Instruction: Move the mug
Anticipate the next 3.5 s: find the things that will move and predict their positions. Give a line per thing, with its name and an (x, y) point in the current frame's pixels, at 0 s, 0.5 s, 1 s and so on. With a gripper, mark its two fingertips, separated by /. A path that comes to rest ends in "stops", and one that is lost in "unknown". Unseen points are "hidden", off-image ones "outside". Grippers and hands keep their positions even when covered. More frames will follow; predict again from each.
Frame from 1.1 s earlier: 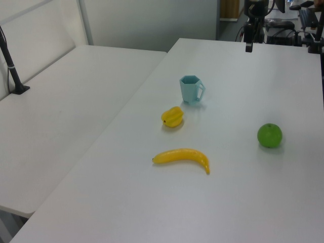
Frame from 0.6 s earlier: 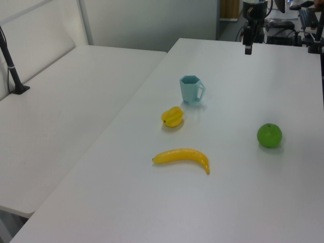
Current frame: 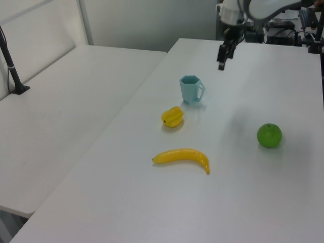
light blue hexagonal mug: (191, 89) (191, 89) (189, 89) (195, 91) (219, 95) (229, 101) stops
robot gripper: (221, 70)/(230, 58) (202, 91)/(211, 81) (197, 99)/(203, 93) (206, 99)/(209, 97) (231, 102)/(233, 99) (241, 105)/(246, 99) (243, 87)/(252, 74) (238, 55)/(249, 43)

